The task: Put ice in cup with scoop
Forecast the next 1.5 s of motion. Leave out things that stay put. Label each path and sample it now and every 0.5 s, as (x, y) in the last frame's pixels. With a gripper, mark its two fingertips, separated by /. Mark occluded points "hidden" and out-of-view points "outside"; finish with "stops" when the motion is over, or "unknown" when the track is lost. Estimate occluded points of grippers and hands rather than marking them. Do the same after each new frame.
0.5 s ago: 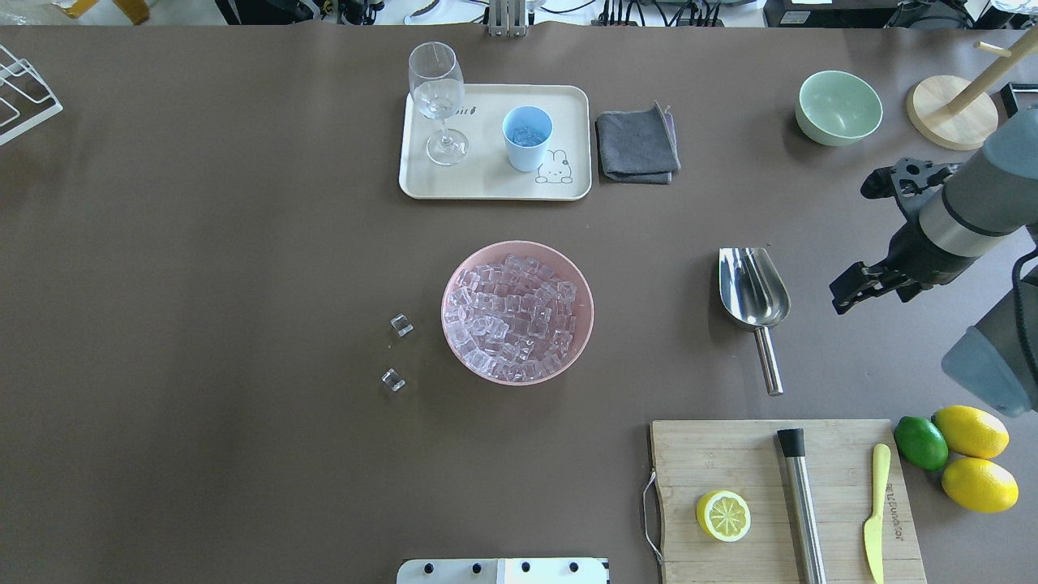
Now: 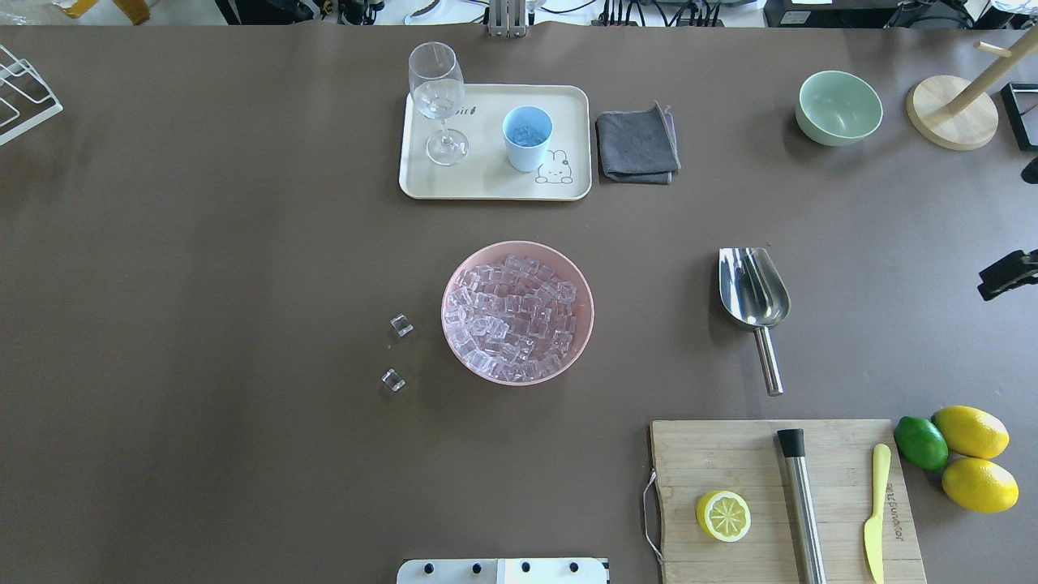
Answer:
robot's right gripper: (974, 297)/outside outside outside outside

